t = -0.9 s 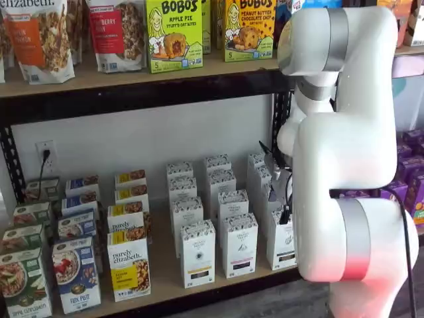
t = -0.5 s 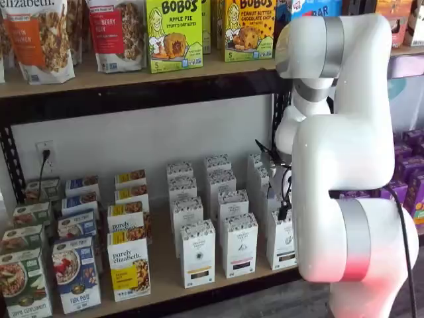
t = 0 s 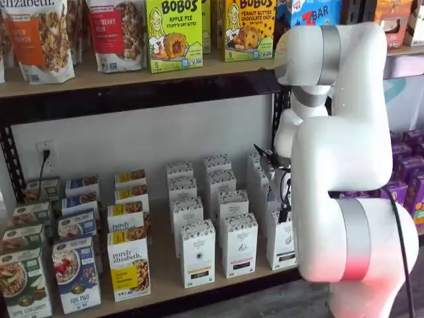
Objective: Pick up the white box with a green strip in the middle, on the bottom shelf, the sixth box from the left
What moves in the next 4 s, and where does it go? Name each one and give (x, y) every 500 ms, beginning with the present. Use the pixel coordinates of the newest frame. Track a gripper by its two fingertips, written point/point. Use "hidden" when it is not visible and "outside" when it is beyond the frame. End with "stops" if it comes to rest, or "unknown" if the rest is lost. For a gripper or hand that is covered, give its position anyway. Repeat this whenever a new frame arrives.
white box with green strip: (284, 239) (284, 239) (284, 239) (284, 239) (284, 239) (286, 240) (289, 242) (292, 245) (294, 248)
gripper: (281, 220)/(271, 201) (283, 227)/(272, 209) (283, 233)/(273, 215) (282, 237)/(273, 220) (282, 233)/(274, 219) (283, 232)/(277, 220) (288, 237)/(281, 224) stops

